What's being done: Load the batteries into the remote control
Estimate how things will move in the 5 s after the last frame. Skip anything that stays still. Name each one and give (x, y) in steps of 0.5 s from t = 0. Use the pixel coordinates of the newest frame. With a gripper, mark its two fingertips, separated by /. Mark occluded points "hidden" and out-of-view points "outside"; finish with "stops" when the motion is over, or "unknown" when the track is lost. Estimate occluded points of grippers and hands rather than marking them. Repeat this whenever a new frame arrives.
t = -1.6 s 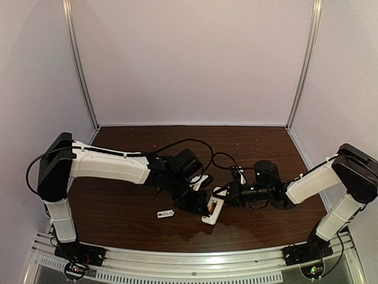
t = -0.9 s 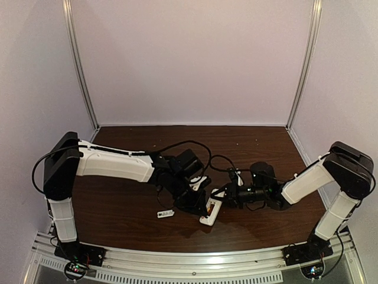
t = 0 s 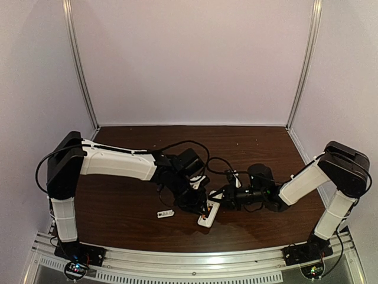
white remote control: (210, 209) (209, 209) (209, 209) (209, 209) (209, 213) (208, 215) (207, 217) (206, 217) (205, 216) (204, 217) (202, 217)
orange battery: (207, 211) (206, 212) (205, 212) (206, 214) hidden hidden hidden hidden hidden hidden (200, 221)
robot's left gripper: (202, 214)/(208, 214) (198, 210)/(209, 210) (187, 189)/(200, 193) (190, 191)/(192, 207) (203, 220)/(202, 228) (203, 223)/(202, 230) (205, 223)/(203, 228) (206, 223)/(205, 227) (206, 223)/(205, 226) (205, 217)/(205, 219) (204, 214)/(202, 221)
robot's right gripper: (209, 198)/(210, 200) (207, 197)/(209, 199) (207, 197)/(209, 200) (207, 198)/(208, 200) (205, 202)/(207, 204) (203, 204)/(204, 206) (202, 205)/(204, 207) (202, 205)/(203, 208) (201, 204)/(203, 206) (199, 203)/(200, 205) (198, 205)/(199, 208)

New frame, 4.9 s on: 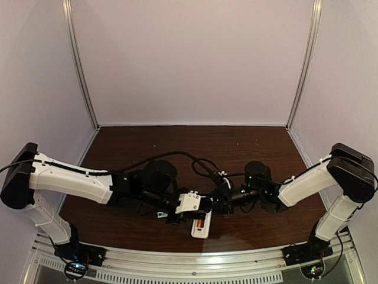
white remote control: (202, 218) (203, 211) (203, 205) (204, 203) (207, 199) (217, 197) (221, 196) (223, 194) (223, 192) (218, 189) (215, 186)
orange battery: (200, 222) (200, 215) (200, 209) (201, 207) (204, 203) (214, 201) (218, 200) (220, 199) (219, 196) (215, 194) (211, 191)
purple battery: hidden hidden hidden hidden hidden (160, 188) (160, 188) (160, 188) (165, 169) (191, 173) (215, 184)
robot's left gripper: (204, 214)/(203, 218) (194, 199)/(196, 220) (186, 191)/(201, 204) (192, 197)/(203, 204) (191, 196)/(205, 205) (148, 172)/(159, 175) (155, 181)/(163, 184) (157, 187)/(163, 190) (161, 183)/(162, 184) (199, 169)/(201, 170) (216, 181)/(217, 183)
robot's right gripper: (198, 205)/(199, 208) (200, 199)/(202, 201) (201, 191)/(202, 193) (201, 190)/(203, 192) (202, 188)/(203, 190) (216, 185)/(218, 187) (220, 184)/(222, 184) (221, 183)/(223, 184) (222, 182)/(223, 182) (216, 176)/(216, 177) (215, 172)/(215, 174)

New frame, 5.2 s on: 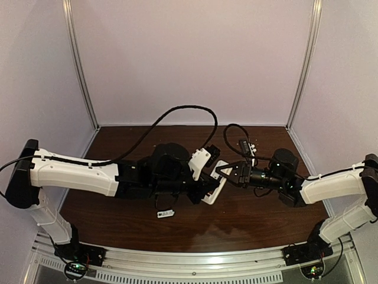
purple battery: (216, 183) (216, 184) (216, 186) (215, 189) (215, 192) (214, 191) (214, 192) (214, 191) stops
robot's left gripper: (216, 182)/(218, 184) (214, 184)/(216, 186) (213, 182)/(218, 186) (208, 179)/(216, 187) (190, 175)/(208, 180) (202, 189)/(218, 190) (207, 187)/(221, 186) (209, 186)/(221, 183) (210, 188)/(219, 185) (213, 190)/(220, 188) (215, 191)/(221, 189)

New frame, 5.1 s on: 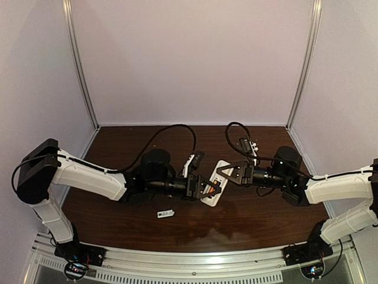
robot's left gripper: (215, 192)/(220, 190) (214, 193)/(220, 192) (212, 188)/(221, 188) (211, 184)/(220, 183) (211, 182)/(217, 182) (210, 182)/(218, 183) (210, 183)/(217, 184) (212, 183)/(218, 184) (212, 182)/(218, 185) (207, 182)/(217, 187) (182, 170)/(195, 178)

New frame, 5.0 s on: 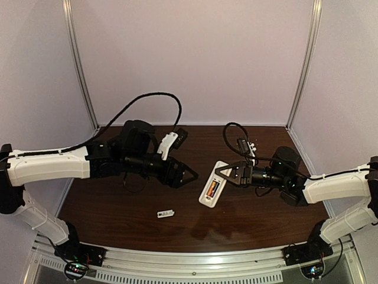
white remote control: (215, 184) (219, 190) (223, 192) (225, 192) (225, 191) (226, 191) (226, 190) stops
orange battery: (211, 188) (216, 194) (219, 196) (221, 195) (222, 195) (222, 195) (223, 194) stops
purple battery: (214, 189) (218, 195) (222, 197) (224, 196) (225, 196) (225, 196) (226, 195) stops
white battery cover: (165, 214) (165, 214) (165, 214) (165, 213) (164, 210) (165, 206) (165, 206) (165, 206) (170, 205) (177, 206) (180, 210)
robot's left gripper: (185, 169)/(198, 177) (161, 199)/(170, 209) (161, 205)/(167, 216) (158, 204)/(165, 220) (151, 195)/(159, 211) (153, 187)/(161, 201) (149, 184)/(160, 196) (145, 200)/(156, 212) (153, 195)/(165, 207) (165, 188)/(175, 199) (176, 193)/(185, 204)
robot's right gripper: (216, 171)/(216, 172) (220, 178)/(221, 179) (222, 179)/(223, 180) (224, 179)/(225, 180) (225, 178)/(226, 179) (225, 178)/(226, 179) (226, 178)/(227, 179) stops

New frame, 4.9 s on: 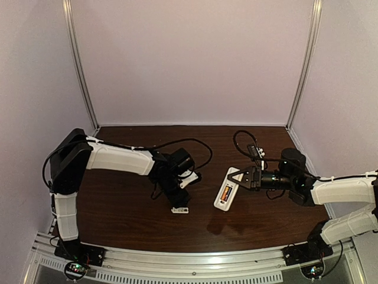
white remote control: (229, 189) (230, 188) (234, 188) (233, 188) (230, 190) (224, 189) (223, 190) (221, 192) stops
orange battery: (225, 193) (227, 191) (231, 191) (230, 192) (227, 193) (220, 191) (219, 192) (217, 195) hidden hidden hidden
purple battery: (228, 194) (230, 192) (233, 192) (232, 192) (229, 194) (223, 192) (221, 193) (219, 195) hidden hidden hidden
white battery cover: (180, 210) (180, 210) (180, 210) (183, 204) (187, 192) (207, 193) (213, 191) (214, 192) (217, 193) stops
robot's left gripper: (176, 194)/(185, 206) (171, 194)/(177, 206) (172, 205)/(175, 217) (178, 208)/(179, 214) (182, 192)/(185, 197) (203, 194)/(207, 198) (209, 193)/(213, 196) (209, 193)/(214, 197) (210, 195)/(215, 199) stops
robot's right gripper: (228, 177)/(229, 178) (231, 175)/(232, 176) (235, 176)/(236, 177) (236, 177)/(237, 179) (232, 178)/(233, 180) (226, 177)/(227, 179) (226, 178)/(227, 180) (224, 181)/(225, 183) stops

